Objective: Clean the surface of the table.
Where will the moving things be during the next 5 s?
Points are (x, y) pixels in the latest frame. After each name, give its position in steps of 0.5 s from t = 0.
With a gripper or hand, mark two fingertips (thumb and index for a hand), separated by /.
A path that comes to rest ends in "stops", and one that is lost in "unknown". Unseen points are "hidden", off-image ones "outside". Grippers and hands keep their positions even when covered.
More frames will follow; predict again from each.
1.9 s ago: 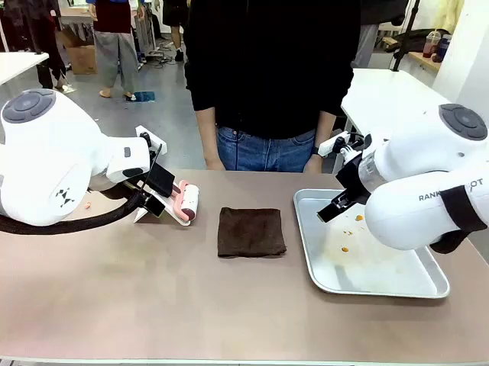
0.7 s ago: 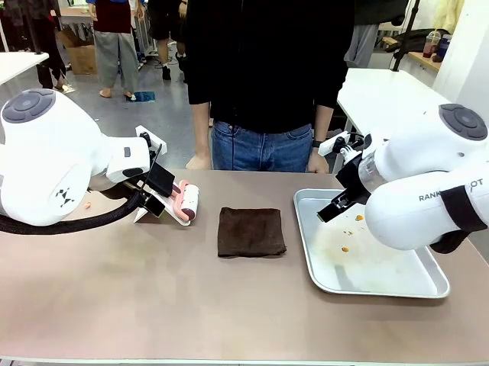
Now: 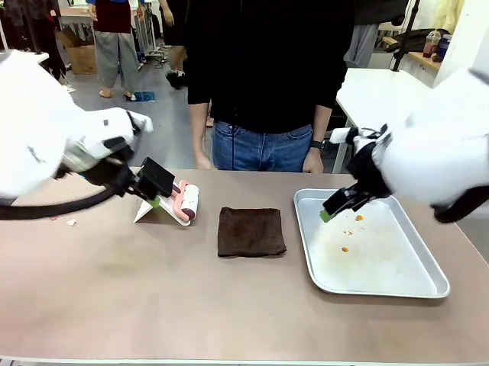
hand on the left: (213, 171)/(206, 180) (199, 171)/(204, 180) (206, 172)/(206, 180) (210, 172)/(207, 181) (201, 171)/(205, 180) (214, 171)/(211, 181) (219, 172)/(213, 181) stops
robot's left gripper: (155, 204)/(124, 194) (93, 154)/(70, 170) outside outside outside (62, 104)/(50, 133) (145, 134)/(120, 150) (147, 162)/(118, 169) (152, 173)/(123, 181) (152, 173)/(123, 181) (161, 162)/(134, 179)
robot's right gripper: (353, 209)/(325, 216) (417, 191)/(400, 165) outside outside outside (433, 168)/(419, 141) (328, 185)/(300, 172) (294, 213)/(259, 207) (295, 227)/(260, 220) (295, 229)/(260, 222) (289, 217)/(254, 211)

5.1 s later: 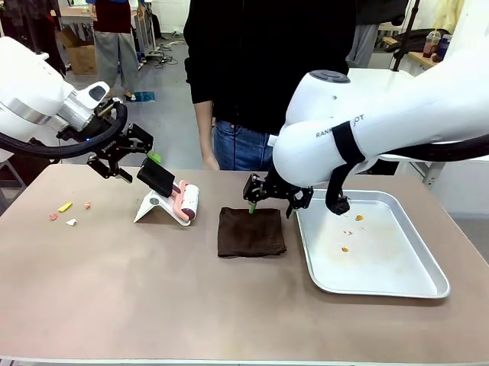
pink lint roller with black handle: (171, 190) (171, 190) (171, 190) (171, 190) (171, 190) (171, 190) (172, 189) (172, 184) (172, 178) (167, 148) (99, 140)
dark brown cloth: (251, 233) (251, 233) (251, 233) (251, 233) (251, 233) (248, 233) (246, 233) (247, 232) (248, 232) (265, 206) (314, 195)
robot's left gripper: (160, 163)/(134, 180) (161, 167)/(137, 186) (163, 166)/(139, 186) (163, 166)/(140, 186) (160, 176)/(151, 184) (157, 180)/(155, 181) (158, 177)/(153, 182) (158, 177)/(153, 181) (158, 167)/(153, 171) (147, 137)/(143, 142) (66, 128)/(66, 136)
robot's right gripper: (286, 216)/(252, 210) (279, 220)/(246, 216) (288, 227)/(254, 226) (290, 232)/(256, 230) (281, 234)/(260, 232) (272, 234)/(254, 231) (261, 233)/(257, 232) (261, 233)/(257, 232) (262, 229)/(258, 228) (267, 186)/(264, 184) (321, 182)/(321, 179)

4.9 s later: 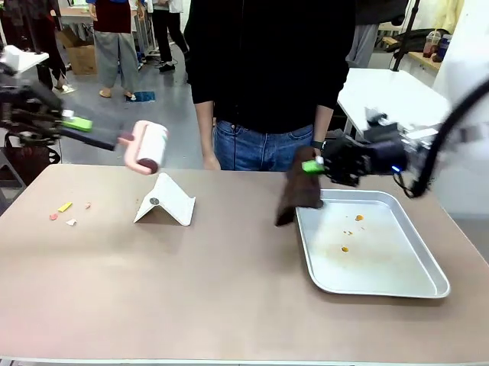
pink lint roller with black handle: (117, 140) (62, 145) (31, 155) (27, 157) stops
dark brown cloth: (299, 186) (363, 203) (418, 203) (428, 204) (428, 204) (428, 204) (428, 204) (425, 205) (414, 202) (398, 199) (389, 196)
hand on the right: outside (301, 172)/(309, 179) (301, 172)/(309, 179) (302, 172)/(309, 179) (302, 172)/(309, 179) (298, 171)/(309, 178) (312, 160)/(335, 179) stops
robot's left gripper: (89, 128)/(87, 136) (4, 146)/(6, 154) outside stops
robot's right gripper: (306, 173)/(305, 170) (388, 182)/(389, 179) (438, 188)/(440, 183) (440, 190)/(442, 186) (440, 190)/(442, 186) (440, 190)/(442, 186) (440, 190)/(442, 186) (440, 190)/(442, 186) (422, 191)/(422, 187) (396, 189)/(393, 188) (395, 187)/(392, 187)

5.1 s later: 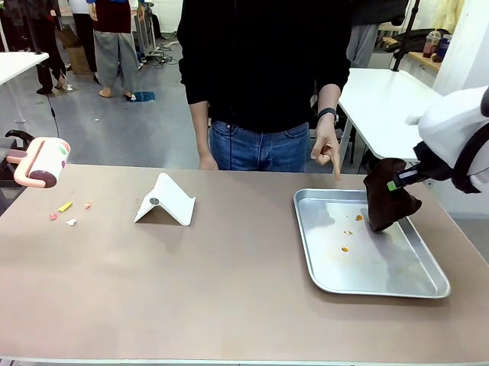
dark brown cloth: (389, 195) (368, 213) (357, 223) (357, 225) (357, 227) (358, 229) (375, 226) (380, 222) (386, 210) (402, 192) (408, 190)
hand on the left: (217, 172)/(211, 181) (215, 172)/(209, 181) (206, 172)/(200, 181) (206, 173)/(200, 182) (205, 173)/(199, 182) (204, 173)/(199, 182) (226, 173)/(220, 182) (228, 173)/(221, 182) (218, 173)/(212, 182) stops
hand on the right: (313, 157)/(338, 180) (309, 156)/(334, 179) (300, 172)/(308, 177) (298, 173)/(306, 179) (297, 174)/(305, 180) (296, 175)/(303, 182) (313, 176)/(318, 183) (314, 176)/(320, 183) (303, 175)/(309, 182) stops
robot's right gripper: (392, 187)/(389, 188) (369, 212)/(366, 213) (357, 225)/(355, 226) (343, 233)/(340, 234) (345, 234)/(342, 235) (361, 231)/(358, 232) (387, 227)/(384, 228) (384, 222)/(381, 222) (394, 205)/(392, 202) (423, 175)/(425, 171) (436, 172)/(438, 168)

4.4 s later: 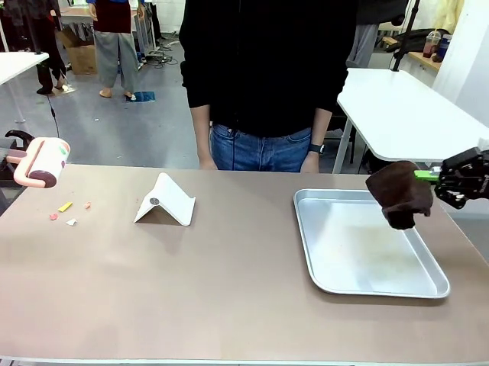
pink lint roller with black handle: (25, 159) (25, 159) (25, 159) (25, 159) (26, 164) (22, 178) (15, 201) (16, 212) (27, 210) (46, 205) (67, 200)
dark brown cloth: (400, 192) (407, 191) (414, 189) (420, 188) stops
robot's left gripper: outside outside outside outside outside outside outside outside outside (19, 201)/(14, 207) (48, 198)/(43, 204)
robot's right gripper: (416, 179)/(417, 175) (437, 171)/(439, 167) (433, 174)/(436, 169) stops

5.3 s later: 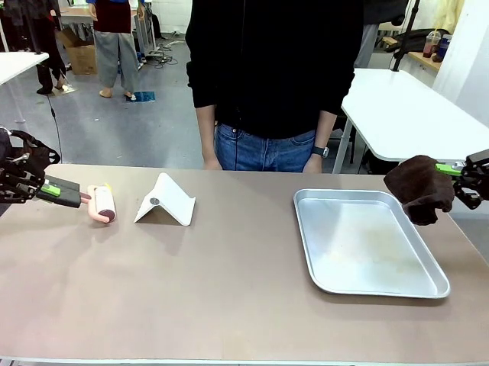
pink lint roller with black handle: (79, 197) (60, 174) (40, 151) (22, 151) (17, 158) (18, 159) (45, 160) (90, 163) (134, 167) (158, 175) (164, 180)
dark brown cloth: (420, 188) (420, 188) (420, 188) (420, 188) (420, 188) (420, 188) (390, 188) (338, 189) (287, 190) (259, 201) (255, 212)
yellow paper scrap: (108, 187) (93, 157) (78, 127) (54, 123) (46, 129) (48, 129) (77, 136) (126, 149) (175, 161) (196, 173) (198, 177)
pink paper scrap: hidden hidden (80, 133) (62, 143) (53, 150) (55, 150) hidden hidden hidden hidden hidden
robot's left gripper: (57, 196)/(52, 201) (49, 165)/(47, 171) (3, 143)/(6, 152) outside outside outside outside outside (109, 138)/(106, 147) (142, 163)/(137, 169) (143, 166)/(138, 172)
robot's right gripper: (434, 174)/(436, 170) (434, 174)/(436, 170) (434, 174)/(436, 170) (433, 174)/(436, 170) (433, 174)/(436, 170) (433, 174)/(436, 170) (433, 174)/(436, 170) (394, 152)/(396, 147) (291, 162)/(291, 159) (256, 197)/(255, 194) (257, 199)/(256, 196)

